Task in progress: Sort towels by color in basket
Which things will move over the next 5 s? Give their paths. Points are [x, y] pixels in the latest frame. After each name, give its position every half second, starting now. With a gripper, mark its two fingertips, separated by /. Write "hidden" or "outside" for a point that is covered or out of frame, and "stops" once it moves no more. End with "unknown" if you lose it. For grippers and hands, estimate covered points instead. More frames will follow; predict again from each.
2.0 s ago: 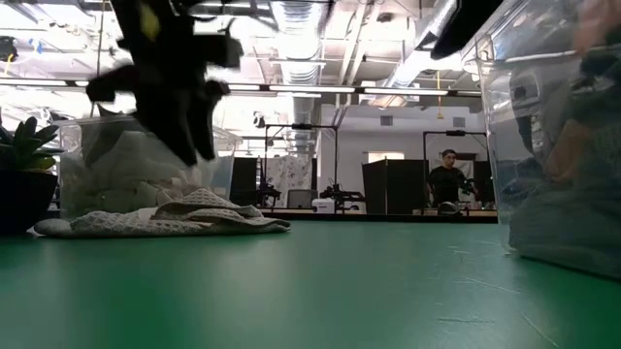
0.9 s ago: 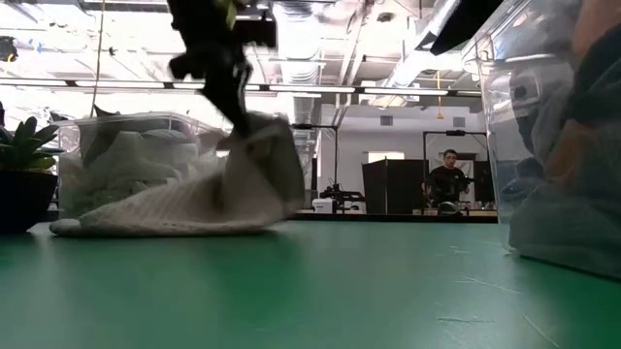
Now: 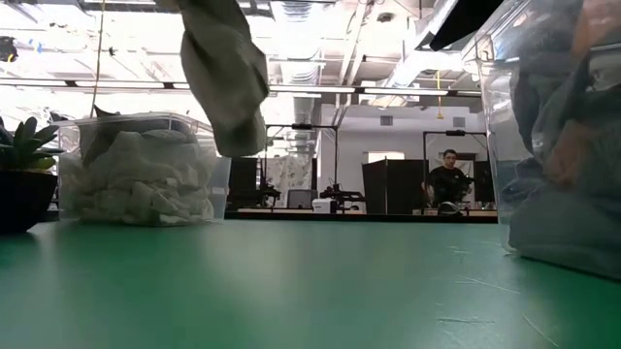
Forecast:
light grey waffle towel: [223, 63] [175, 41] [161, 78] [162, 108] [163, 130] [164, 139] [166, 143] [171, 143] [178, 139] [184, 136] [184, 136]
robot's left gripper: outside outside [159, 32]/[159, 32] [151, 113]/[151, 112] [138, 147]/[138, 147] [147, 178]/[148, 179] [147, 201]/[147, 201] [150, 179]/[153, 183] [170, 125]/[178, 124] [183, 54]/[186, 47] [161, 48]/[156, 39]
robot's right gripper: [428, 51]/[430, 49] [428, 51]/[430, 49] [427, 52]/[429, 49] [416, 52]/[419, 49] [415, 50]/[417, 47] [422, 41]/[423, 40] [428, 26]/[428, 27] [427, 25]/[428, 27] [419, 35]/[421, 35] [423, 21]/[422, 23] [423, 55]/[420, 61]

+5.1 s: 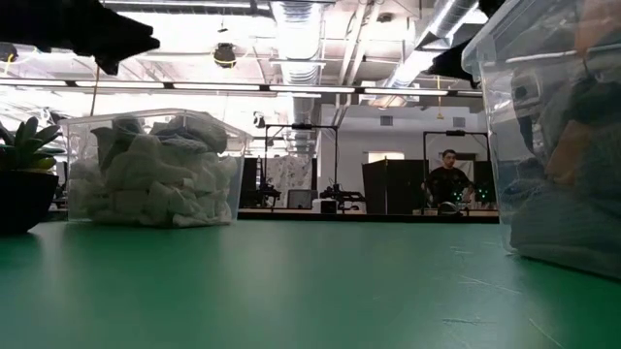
robot's left gripper: [159, 45]/[154, 36] [170, 53]/[165, 43] [169, 68]/[161, 59] [154, 62]/[140, 51] [149, 62]/[132, 51] [153, 66]/[139, 52] [156, 64]/[142, 50] [155, 65]/[142, 49] [155, 67]/[143, 51] [155, 66]/[143, 50] [156, 60]/[143, 43]
robot's right gripper: [428, 63]/[425, 69] [463, 68]/[456, 75] [513, 7]/[499, 26] [540, 19]/[525, 59] [529, 26]/[513, 76] [534, 22]/[532, 25] outside outside outside outside outside

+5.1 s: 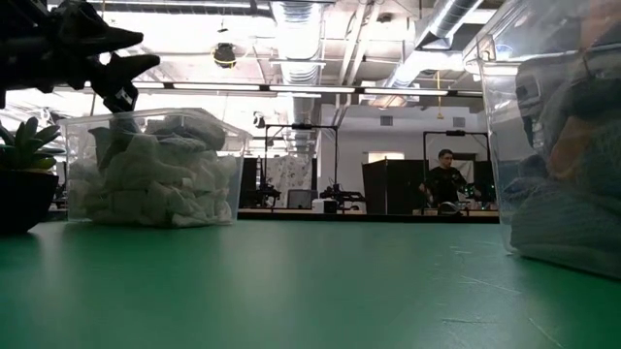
clear bin of dark towels: [568, 138] [567, 138] [551, 138] [550, 138] [550, 138] [550, 138] [550, 138] [550, 138] [540, 139] [507, 141] [479, 140]
robot's left gripper: [156, 59]/[143, 42] [155, 60]/[143, 43] [155, 62]/[143, 46] [155, 62]/[143, 46] [155, 63]/[143, 46] [156, 69]/[144, 53] stops
robot's right gripper: outside outside outside outside outside/[520, 10] [468, 23]/[458, 49] outside outside outside [584, 41]/[581, 44] [562, 139]/[561, 140]

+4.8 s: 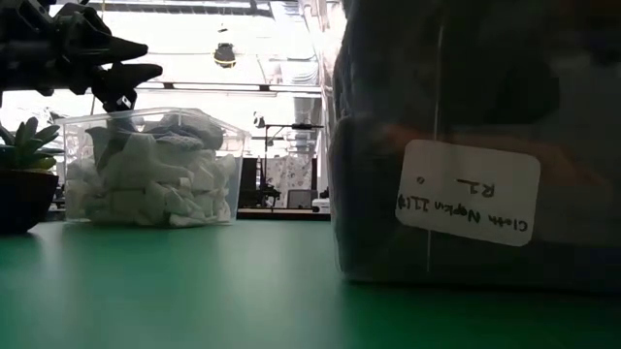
robot's right gripper: [536, 66]/[535, 66] [573, 142]/[558, 148] outside/[609, 88] outside outside outside outside [505, 19]/[505, 20] [506, 56]/[505, 57] [510, 71]/[490, 89] [502, 16]/[473, 61]

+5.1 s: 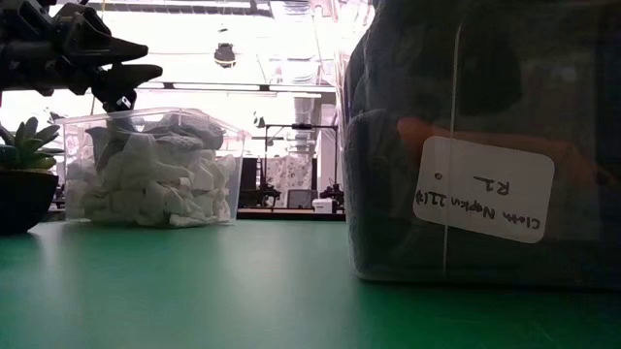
robot's left gripper: [159, 73]/[149, 57] [159, 72]/[149, 56] [159, 71]/[149, 55] [159, 71]/[149, 55] [159, 70]/[149, 55] [159, 71]/[148, 55] [159, 72]/[148, 56] [158, 73]/[148, 57] [158, 74]/[148, 58] [148, 45]/[133, 29] [135, 41]/[115, 30]
robot's right gripper: outside/[481, 40] outside/[535, 30] outside outside/[600, 4] [466, 76]/[452, 81] [469, 66]/[454, 77] [526, 4]/[514, 14] [533, 118]/[520, 122] [535, 65]/[527, 71] outside/[461, 9] [442, 34]/[439, 41]

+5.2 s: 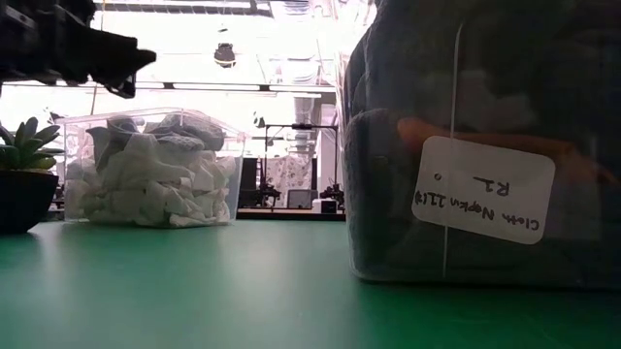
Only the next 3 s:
robot's left gripper: [150, 53]/[135, 43] [156, 68]/[144, 59] [147, 103]/[133, 96] [147, 109]/[132, 109] stops
robot's right gripper: [444, 63]/[442, 68] [460, 109]/[458, 112] [471, 100]/[469, 103] [472, 99]/[470, 102] [476, 122]/[473, 125] [478, 134]/[476, 137] [479, 135]/[476, 138]

